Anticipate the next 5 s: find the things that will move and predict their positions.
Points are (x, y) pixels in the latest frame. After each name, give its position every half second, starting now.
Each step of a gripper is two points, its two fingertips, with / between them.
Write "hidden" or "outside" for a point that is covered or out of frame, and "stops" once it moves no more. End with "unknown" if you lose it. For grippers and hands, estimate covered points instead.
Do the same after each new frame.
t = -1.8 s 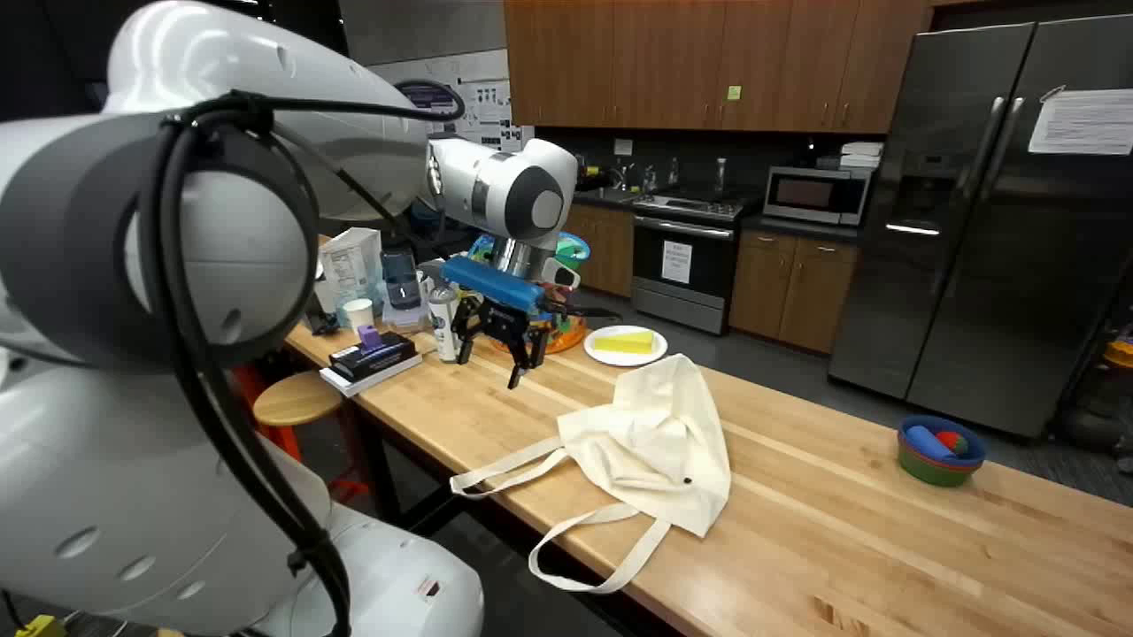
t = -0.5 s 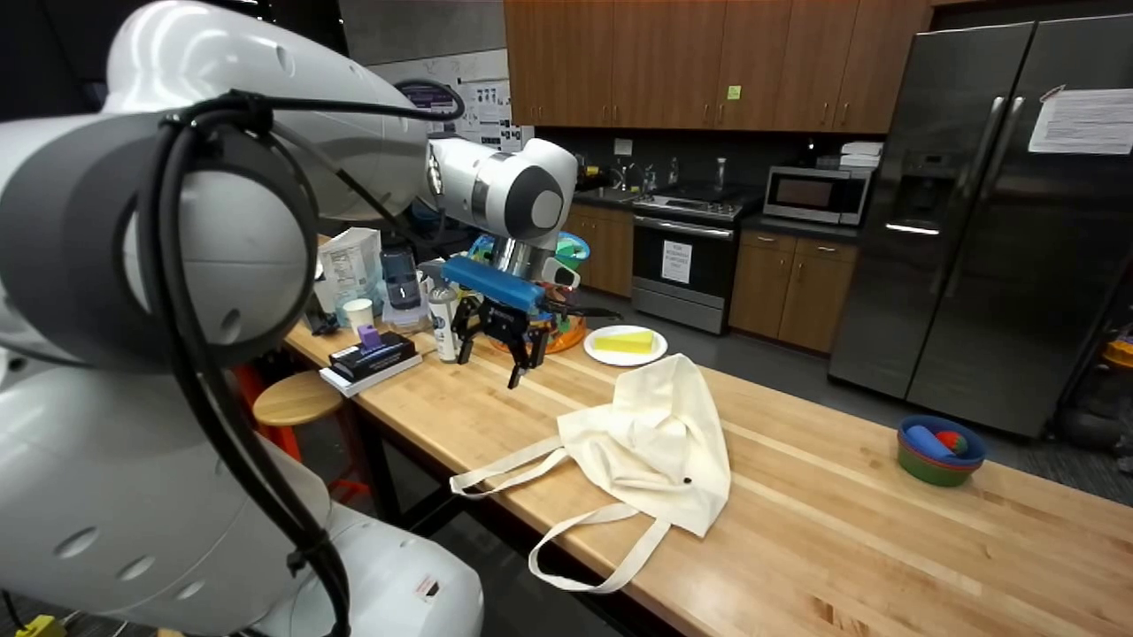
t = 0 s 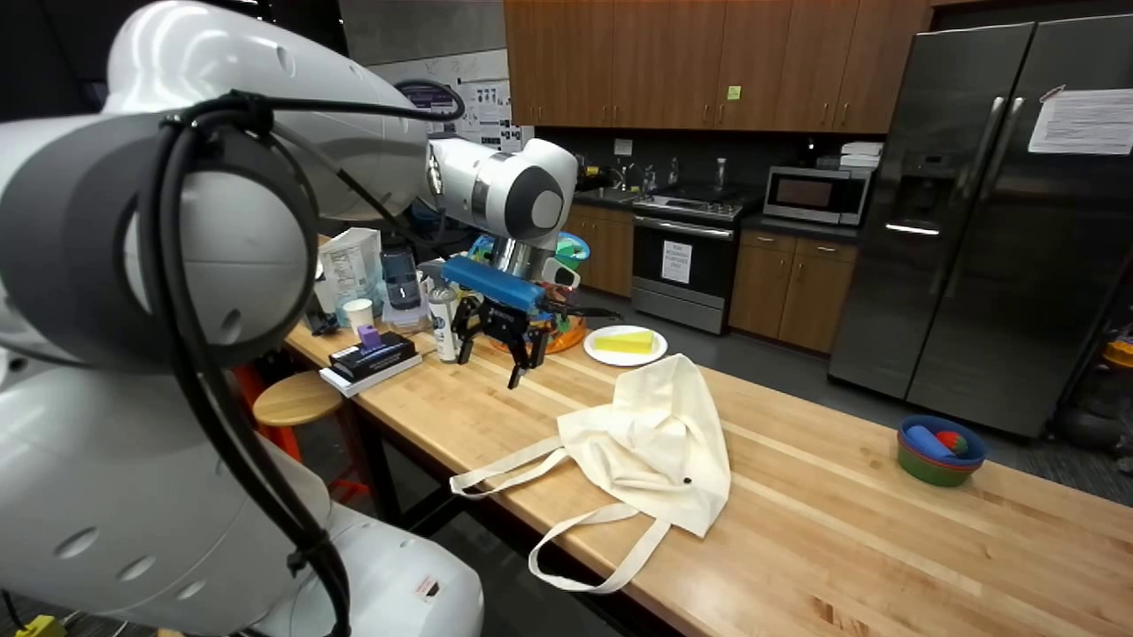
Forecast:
gripper: (510, 388)/(465, 366) (516, 396)/(472, 374) (560, 400)/(520, 381) (593, 413)/(556, 397) (600, 422)/(564, 406) (600, 422)/(564, 406) (608, 422)/(572, 408) (623, 413)/(588, 401) (628, 425)/(594, 415) (637, 431)/(604, 422) (636, 431)/(603, 422)

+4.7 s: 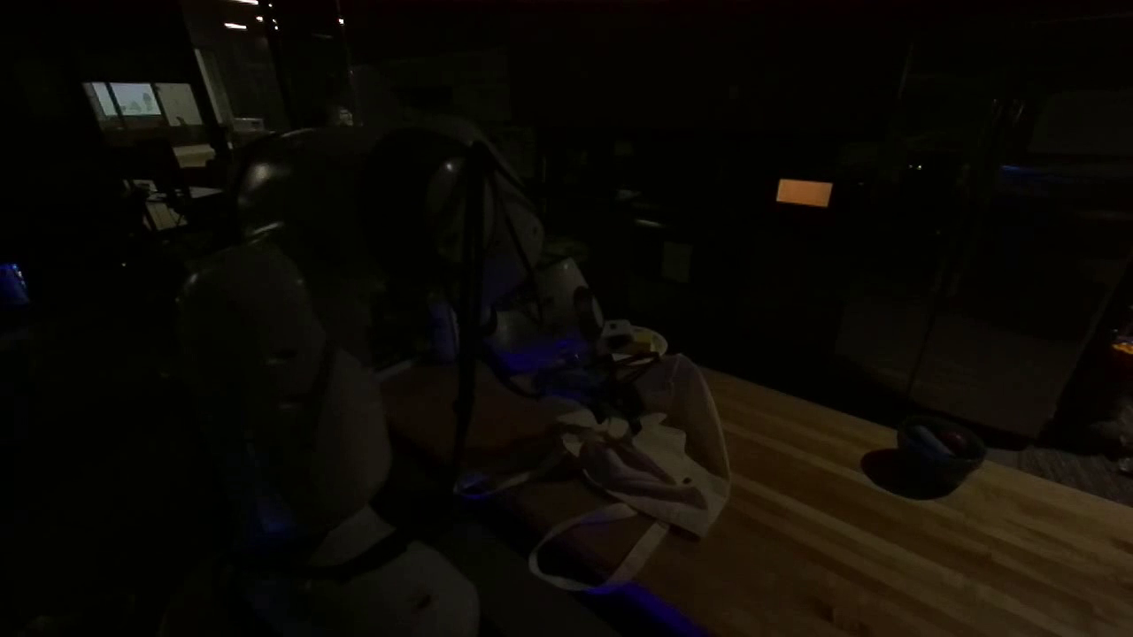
cream canvas tote bag: (643, 453) (643, 453) (643, 453) (641, 454) (630, 452) (610, 447) (591, 437) (571, 424) (551, 411) (557, 412) (571, 426)
gripper: (637, 431)/(604, 422) (636, 431)/(603, 423) (640, 436)/(607, 427) (634, 440)/(616, 434) (629, 440)/(627, 439) (601, 440)/(599, 439) (582, 417)/(581, 416) (551, 386)/(549, 386) (546, 369)/(544, 368) (585, 371)/(583, 370) (621, 392)/(619, 391)

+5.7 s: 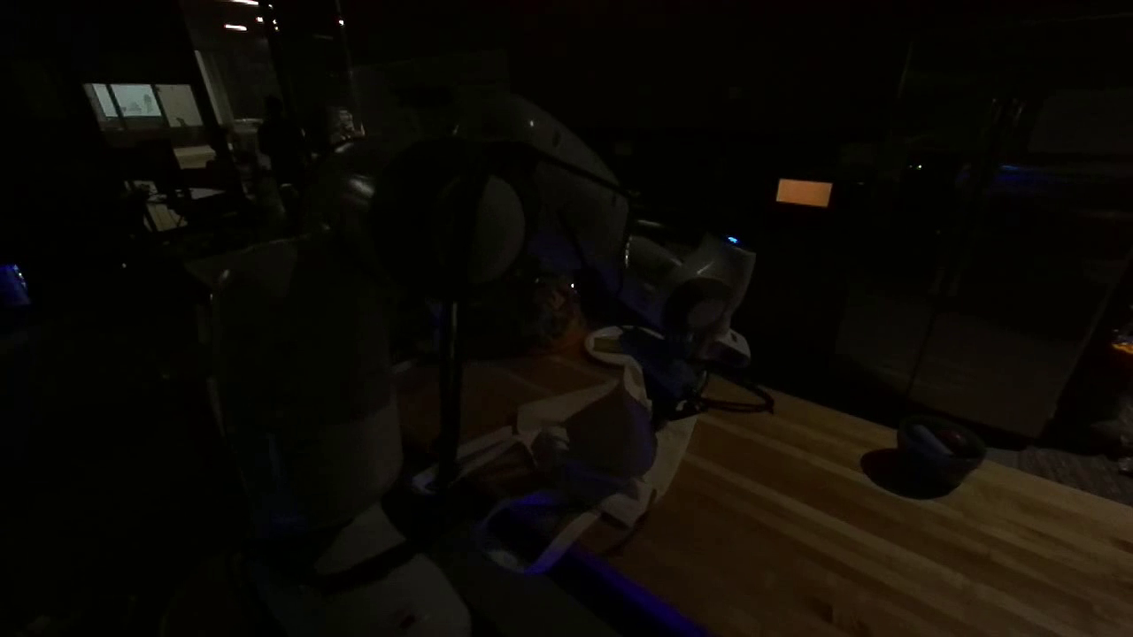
cream canvas tote bag: (602, 455) (622, 470) (625, 467) (621, 459) (609, 446) (595, 429) (581, 412) (582, 415) (589, 421) (607, 445) (624, 468)
gripper: (656, 428)/(654, 427) (668, 444)/(666, 442) (651, 428)/(649, 426) (617, 394)/(615, 392) (594, 370)/(592, 369) (576, 350)/(574, 349) (561, 345)/(560, 344) (588, 362)/(586, 361) (629, 377)/(627, 376) (661, 401)/(659, 399) (685, 431)/(684, 429)

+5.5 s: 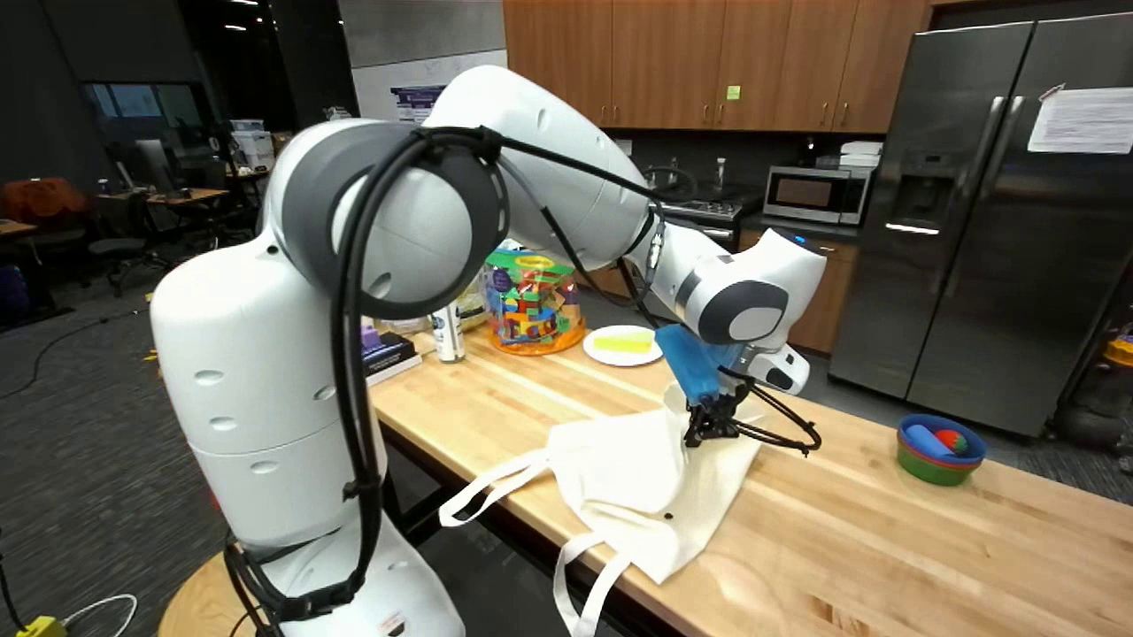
cream canvas tote bag: (641, 490) (640, 478) (638, 466) (636, 453) (620, 422) (598, 395) (581, 394) (585, 417) (593, 442) (613, 479) (624, 499)
gripper: (690, 445)/(689, 443) (664, 426)/(663, 424) (639, 396)/(638, 394) (631, 369)/(629, 367) (619, 339)/(618, 338) (583, 317)/(581, 316) (554, 332)/(552, 331) (580, 366)/(578, 365) (625, 409)/(623, 407) (653, 446)/(651, 444) (658, 463)/(657, 461)

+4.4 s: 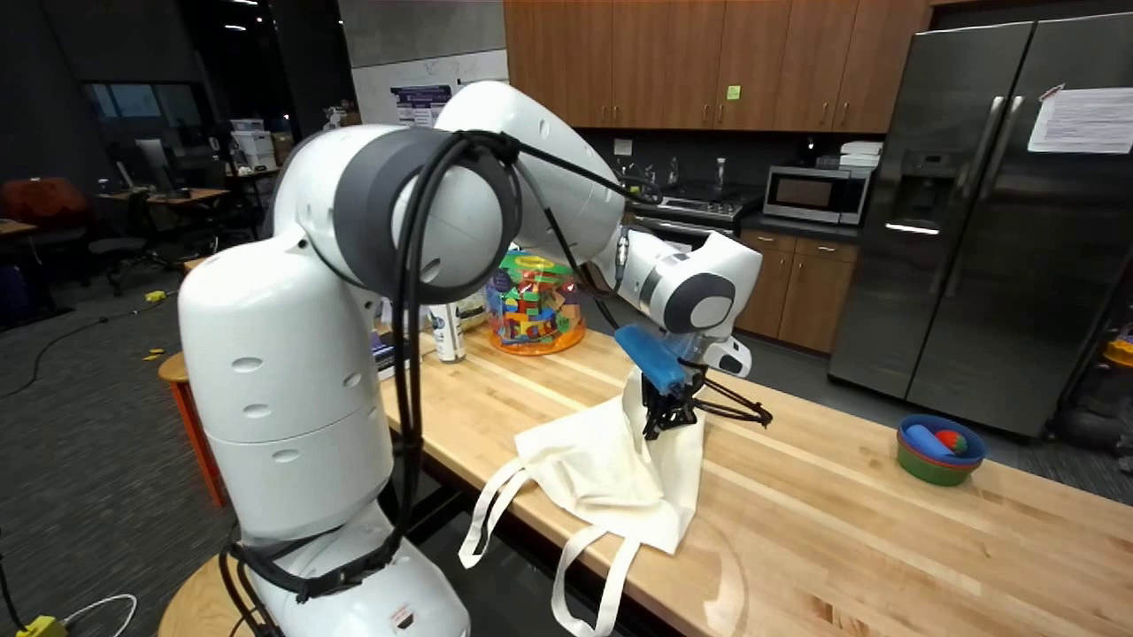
cream canvas tote bag: (611, 474) (622, 497) (627, 497) (632, 482) (610, 459) (603, 438) (611, 431) (617, 433) (631, 442) (643, 458) (652, 476)
gripper: (649, 439)/(648, 438) (659, 463)/(658, 461) (641, 444)/(639, 442) (609, 405)/(608, 404) (583, 379)/(582, 378) (593, 355)/(592, 354) (620, 351)/(618, 350) (647, 361)/(646, 359) (674, 368)/(673, 367) (697, 391)/(696, 389) (715, 427)/(714, 425)

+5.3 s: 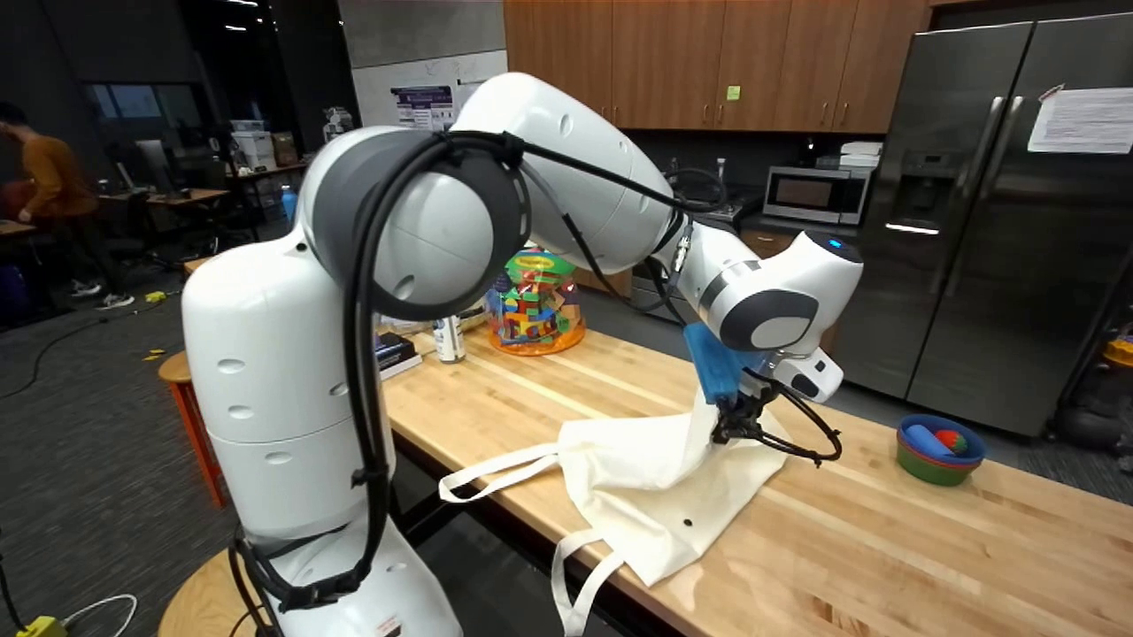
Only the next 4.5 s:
cream canvas tote bag: (657, 485) (656, 487) (646, 481) (622, 464) (588, 442) (572, 433) (572, 429) (591, 432) (615, 445) (628, 473)
gripper: (717, 442)/(717, 439) (695, 463)/(695, 460) (659, 454)/(658, 452) (614, 403)/(613, 402) (580, 372)/(579, 370) (564, 352)/(562, 351) (601, 358)/(599, 357) (636, 365)/(635, 364) (668, 393)/(666, 391) (693, 441)/(693, 439)

